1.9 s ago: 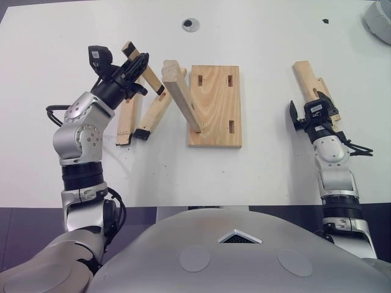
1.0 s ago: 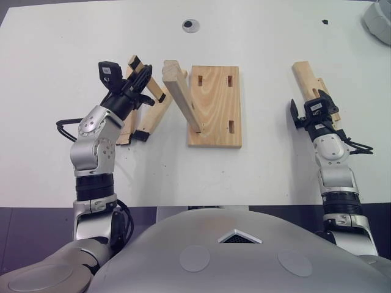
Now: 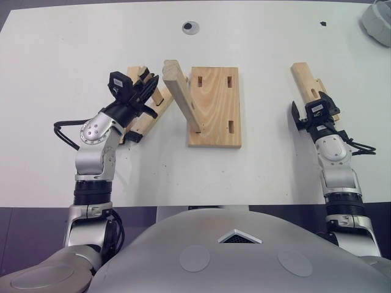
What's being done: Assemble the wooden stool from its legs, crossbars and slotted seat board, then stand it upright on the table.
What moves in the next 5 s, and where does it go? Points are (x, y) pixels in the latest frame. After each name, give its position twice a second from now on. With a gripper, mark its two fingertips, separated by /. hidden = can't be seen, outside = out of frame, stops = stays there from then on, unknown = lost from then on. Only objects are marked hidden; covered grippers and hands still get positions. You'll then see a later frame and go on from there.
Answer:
wooden stool leg with taped end: (158, 108) (157, 108) (156, 107) (156, 107) (167, 53) (213, 11) (227, 2) (230, 0) (235, 3) (275, 6) (298, 26)
wooden crossbar with taped ends: (152, 87) (150, 85) (150, 85) (150, 85) (152, 31) hidden hidden hidden hidden hidden hidden
left gripper: (148, 73)/(158, 76) (138, 68)/(158, 74) (138, 88)/(159, 100) (143, 110)/(159, 121) (145, 71)/(160, 81) (189, 26)/(205, 39) (202, 15)/(219, 29) (205, 12)/(222, 26) (209, 16)/(224, 33) (193, 15)/(212, 38) (178, 33)/(200, 59)
right gripper: (293, 101)/(319, 92) (293, 99)/(319, 90) (294, 101)/(320, 93) (292, 102)/(319, 93) (299, 78)/(326, 74) (286, 14)/(312, 14) (278, 0)/(302, 0) (272, 0)/(294, 0) (278, 0)/(296, 0) (324, 0)/(342, 0) (347, 12)/(365, 14)

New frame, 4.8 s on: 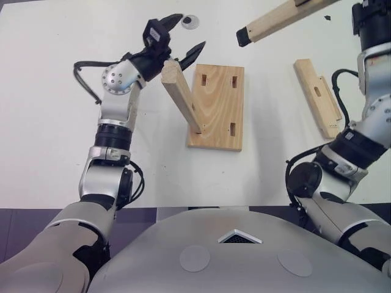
slotted wooden seat board: (217, 107) (217, 107) (218, 108) (221, 108) (230, 105) (230, 105) (230, 105) (224, 103) (222, 102) stops
wooden stool leg: (183, 98) (184, 97) (185, 97) (190, 97) (211, 98) (211, 98) (211, 98) (208, 99) (208, 101) (209, 102) (210, 104)
wooden stool leg with taped end: (299, 9) (297, 53) (295, 98) (293, 93) (285, 78) (291, 83) (296, 88) (291, 82) (289, 81) stops
wooden crossbar with taped ends: hidden hidden (258, 89) (254, 88) (242, 90) (246, 93) (251, 96) (246, 95) stops
left gripper: (183, 15)/(205, 42) (172, 61)/(192, 85) (161, 108)/(178, 128) (174, 106)/(192, 126) (182, 100)/(200, 119) (196, 54)/(212, 65) (211, 9)/(224, 11) (241, 42)/(239, 65) (255, 61)/(249, 89) (258, 66)/(252, 92) (251, 65)/(248, 90)
right gripper: (351, 0)/(370, 0) (342, 31)/(359, 35) (332, 62)/(348, 70) (325, 55)/(342, 63) (298, 34)/(323, 40) (308, 42)/(331, 49) (318, 51)/(340, 57) (309, 48)/(332, 55) (305, 48)/(329, 55) stops

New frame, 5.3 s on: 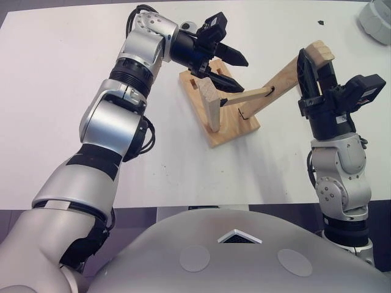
slotted wooden seat board: (219, 101) (217, 100) (216, 100) (216, 100) (223, 98) (223, 98) (223, 98) (225, 105) (227, 102) stops
wooden stool leg: (211, 104) (205, 107) (206, 107) (209, 105) (226, 101) (226, 101) (226, 101) (226, 112) (246, 110) (252, 106) (252, 104)
wooden stool leg with taped end: (286, 80) (283, 74) (283, 73) (283, 72) (294, 67) (293, 65) (293, 65) (297, 79) (303, 71) (303, 66) (302, 63)
wooden crossbar with taped ends: (246, 96) (242, 96) (242, 95) (243, 94) (254, 89) (255, 87) (255, 87) (257, 99) (270, 91) (273, 86) (274, 84)
left gripper: (248, 65)/(244, 90) (250, 53)/(246, 79) (242, 34)/(243, 60) (232, 12)/(239, 39) (206, 0)/(225, 0) (192, 0)/(225, 0) (219, 0)/(264, 23) (210, 3)/(248, 40) (200, 1)/(238, 31) (185, 9)/(221, 34) (168, 21)/(202, 42)
right gripper: (302, 49)/(327, 54) (295, 44)/(322, 49) (295, 42)/(321, 46) (295, 41)/(321, 45) (280, 64)/(309, 57) (341, 8)/(390, 0) (228, 43)/(258, 11) (232, 90)/(244, 62) (242, 47)/(269, 25) (277, 19)/(316, 7) (319, 0)/(367, 0)

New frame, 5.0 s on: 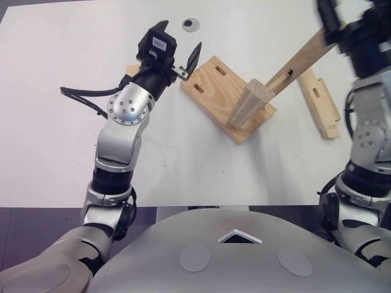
wooden stool leg: (252, 104) (250, 103) (200, 90) (190, 85) (191, 87) (193, 91) (194, 89) (196, 88) (199, 89) (202, 91) (205, 93)
wooden stool leg with taped end: (302, 63) (302, 62) (283, 93) (280, 100) (280, 100) (282, 98) (284, 96) (285, 94) (288, 94) (292, 95) (295, 96)
wooden crossbar with taped ends: (274, 84) (273, 84) (239, 100) (232, 103) (233, 104) (234, 105) (236, 103) (238, 101) (240, 101) (243, 103) (246, 103)
left gripper: (168, 21)/(202, 42) (169, 96)/(187, 121) (178, 82)/(197, 104) (153, 54)/(177, 73) (135, 33)/(170, 44) (164, 15)/(197, 35) (155, 23)/(191, 38) (145, 30)/(185, 40) (141, 30)/(182, 39) (140, 26)/(181, 36) (144, 23)/(184, 33)
right gripper: (319, 0)/(367, 0) (290, 84)/(315, 69) (257, 118)/(274, 100) (305, 100)/(335, 89) (358, 92)/(390, 93) (380, 124)/(390, 126) (359, 84)/(384, 84) (339, 44)/(378, 43) (299, 43)/(337, 33) (246, 69)/(273, 44) (234, 35)/(273, 20)

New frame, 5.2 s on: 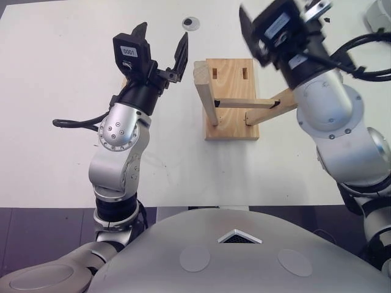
slotted wooden seat board: (231, 99) (233, 98) (234, 98) (228, 97) (222, 98) (219, 100) (219, 100) (215, 96) (211, 92) (207, 98) (203, 110)
wooden stool leg: (206, 93) (211, 93) (215, 93) (200, 85) (182, 76) (169, 70) (168, 69) (162, 63) (156, 57) (148, 63) (139, 78)
wooden stool leg with taped end: (296, 96) (299, 93) (302, 92) (288, 94) (266, 101) (247, 110) (247, 110) (238, 104) (228, 98) (219, 109) (209, 131)
wooden crossbar with taped ends: (247, 103) (250, 102) (254, 102) (240, 100) (221, 99) (206, 99) (206, 99) (199, 93) (191, 87) (184, 94) (176, 110)
left gripper: (146, 22)/(187, 32) (149, 21)/(190, 30) (157, 51)/(187, 58) (173, 84)/(193, 95) (168, 91)/(186, 107) (146, 88)/(165, 109) (170, 112)/(183, 134) (162, 95)/(177, 116) (154, 78)/(172, 98) (160, 68)/(178, 88) (176, 63)/(192, 84)
right gripper: (241, 5)/(290, 0) (226, 42)/(263, 27) (310, 25)/(335, 16) (295, 71)/(313, 59) (260, 107)/(277, 87) (283, 89)/(304, 70) (265, 72)/(283, 56) (260, 65)/(279, 49) (256, 58)/(275, 41) (250, 67)/(266, 50) (244, 86)/(255, 68)

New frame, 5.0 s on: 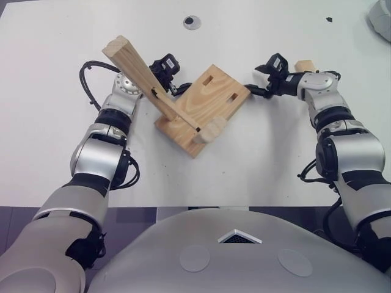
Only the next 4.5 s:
slotted wooden seat board: (203, 110) (201, 113) (206, 112) (209, 112) (210, 113) (216, 111) (224, 108) stops
wooden stool leg: (139, 78) (134, 79) (145, 70) (172, 52) (204, 34) (230, 34) (266, 33) stops
wooden stool leg with taped end: (209, 131) (200, 137) (197, 130) (175, 104) (146, 70) (168, 55) (196, 33) stops
wooden crossbar with taped ends: (176, 110) (170, 113) (173, 105) (176, 84) (181, 62) (202, 55) (231, 44) stops
wooden stool leg: (316, 99) (316, 99) (316, 99) (316, 99) (316, 99) (316, 99) (316, 99) (316, 99) (310, 99) (306, 100)
left gripper: (176, 63)/(192, 84) (125, 64)/(144, 86) (141, 86)/(157, 108) (158, 74)/(175, 95) (167, 61)/(183, 82) (166, 85)/(179, 108) (148, 67)/(168, 82) (116, 64)/(143, 69) (123, 63)/(150, 68) (127, 62)/(154, 66)
right gripper: (244, 86)/(255, 68) (256, 85)/(269, 65) (248, 85)/(259, 65) (251, 106)/(261, 85) (260, 120)/(272, 99) (259, 97)/(274, 77) (279, 98)/(300, 82) (333, 103)/(361, 96) (338, 107)/(367, 101) (321, 100)/(349, 97)

